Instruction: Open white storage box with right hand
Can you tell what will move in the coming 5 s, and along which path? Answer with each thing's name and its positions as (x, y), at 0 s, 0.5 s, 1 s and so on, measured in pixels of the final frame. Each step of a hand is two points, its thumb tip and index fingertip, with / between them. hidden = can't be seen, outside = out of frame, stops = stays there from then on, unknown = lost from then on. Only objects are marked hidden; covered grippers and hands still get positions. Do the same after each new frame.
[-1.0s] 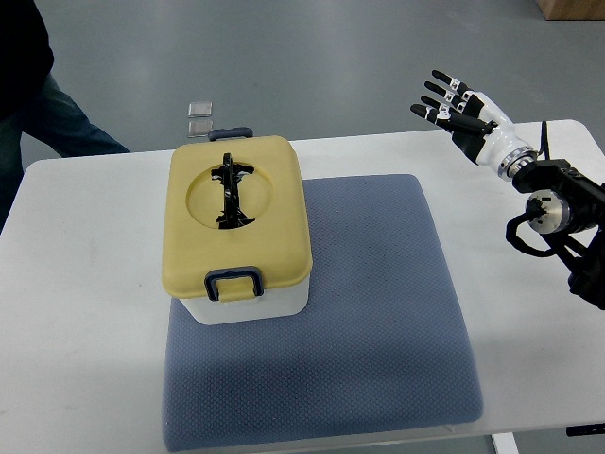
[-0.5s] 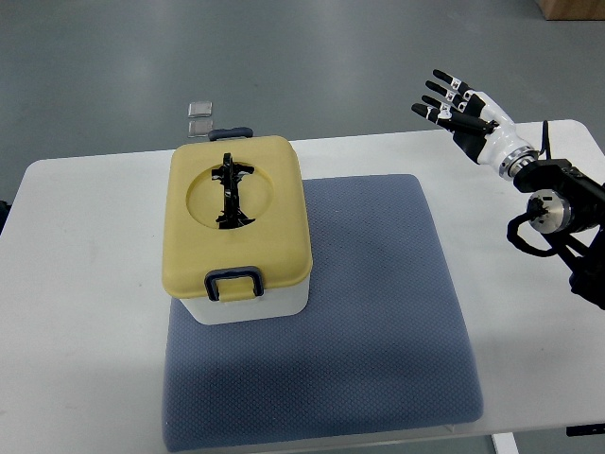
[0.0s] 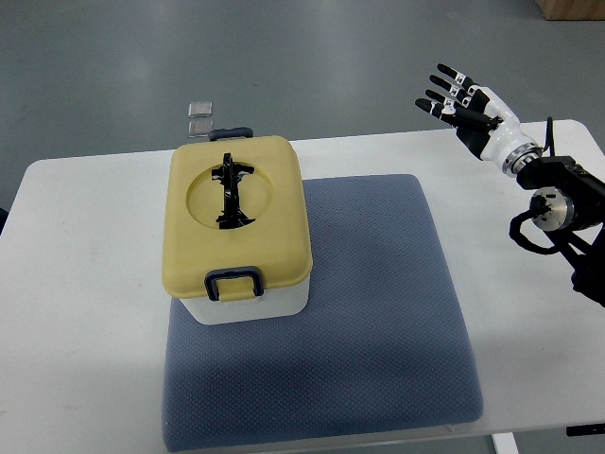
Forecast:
yellow box lid with black handle: (236, 215) (236, 215) (236, 215) (236, 215) (236, 215) (236, 215) (236, 215) (236, 215) (236, 215) (236, 215) (243, 204)
white and black robot hand: (431, 108)/(439, 66) (443, 94)/(452, 51) (421, 93)/(426, 37) (399, 92)/(401, 22) (376, 92)/(375, 8) (345, 117)/(322, 58) (313, 142)/(268, 108) (282, 166)/(215, 158) (261, 182)/(203, 179) (251, 180)/(211, 182) (253, 167)/(225, 170)

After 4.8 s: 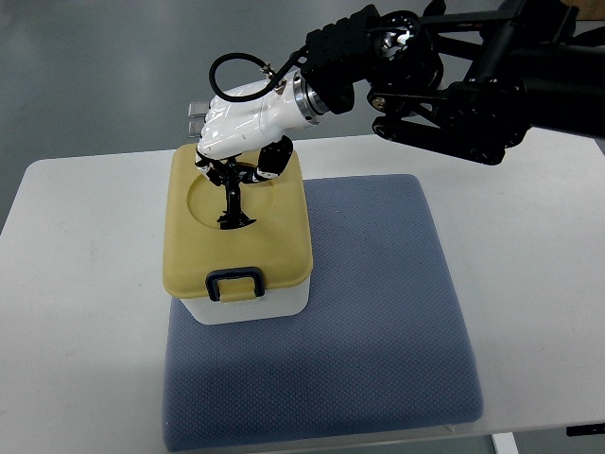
yellow box lid with black handle: (236, 215) (254, 186) (271, 158) (296, 143) (352, 181) (408, 218) (390, 239) (384, 246) stops
white and black robot hand: (245, 179)/(217, 184) (266, 148)/(238, 149) (287, 117)/(259, 115) (315, 101)/(287, 95) (372, 144)/(348, 135) (430, 186)/(408, 175) (411, 213)/(381, 205) (414, 218)/(359, 191) (424, 119)/(392, 58) (458, 34)/(468, 0) (458, 82)/(464, 47)

